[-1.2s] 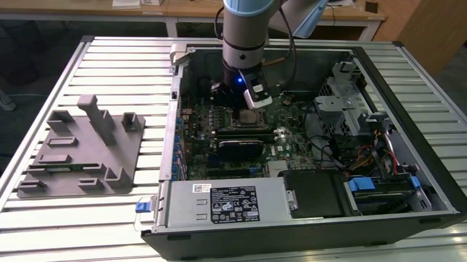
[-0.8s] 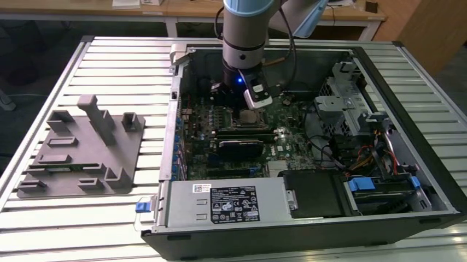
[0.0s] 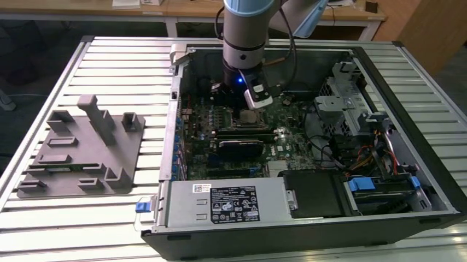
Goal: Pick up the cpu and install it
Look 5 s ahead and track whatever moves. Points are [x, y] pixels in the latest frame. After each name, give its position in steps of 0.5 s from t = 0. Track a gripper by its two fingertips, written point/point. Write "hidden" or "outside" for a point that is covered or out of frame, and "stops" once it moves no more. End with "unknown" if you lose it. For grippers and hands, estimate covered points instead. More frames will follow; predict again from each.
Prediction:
gripper: [236, 116]/[236, 116] [236, 115]/[236, 115] [236, 113]/[236, 113] [236, 111]/[236, 111] [236, 109]/[236, 109] [237, 109]/[236, 109] [237, 109]/[236, 109] [239, 109]/[238, 109] [242, 109]/[242, 109] [247, 109]/[247, 109] [249, 108]/[249, 108]

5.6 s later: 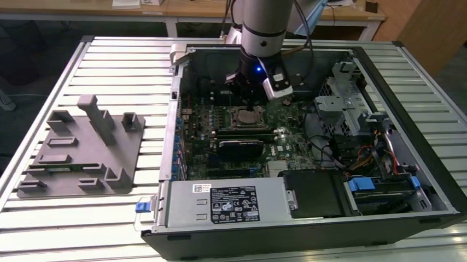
gripper: [249, 109]/[249, 109] [250, 109]/[249, 109] [250, 110]/[250, 109] [250, 108]/[250, 108] [250, 106]/[250, 106] [251, 105]/[250, 105] [251, 105]/[250, 105] [251, 105]/[250, 105] [249, 105]/[249, 105] [245, 105]/[245, 105] [240, 105]/[240, 105]

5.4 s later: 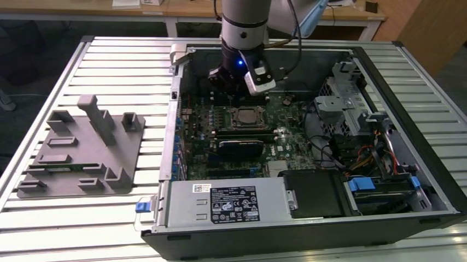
metal CPU socket lever: [225, 100] [225, 100] [226, 99] [227, 99] [228, 98] [229, 98] [230, 98] [231, 98] [233, 99] [236, 100] [239, 101]
gripper: [236, 105]/[236, 105] [232, 105]/[231, 105] [228, 105]/[228, 105] [226, 104]/[226, 104] [225, 102]/[225, 102] [224, 98]/[224, 98] [224, 95]/[223, 95] [223, 92]/[223, 92] [223, 91]/[223, 91] [225, 91]/[225, 91] [229, 91]/[229, 91]

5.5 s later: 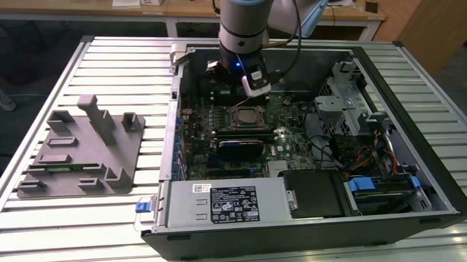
gripper: [234, 91]/[234, 91] [235, 91]/[235, 91] [235, 91]/[235, 91] [236, 92]/[235, 92] [236, 92]/[236, 92] [238, 93]/[238, 93] [240, 93]/[240, 93] [242, 93]/[242, 93] stops

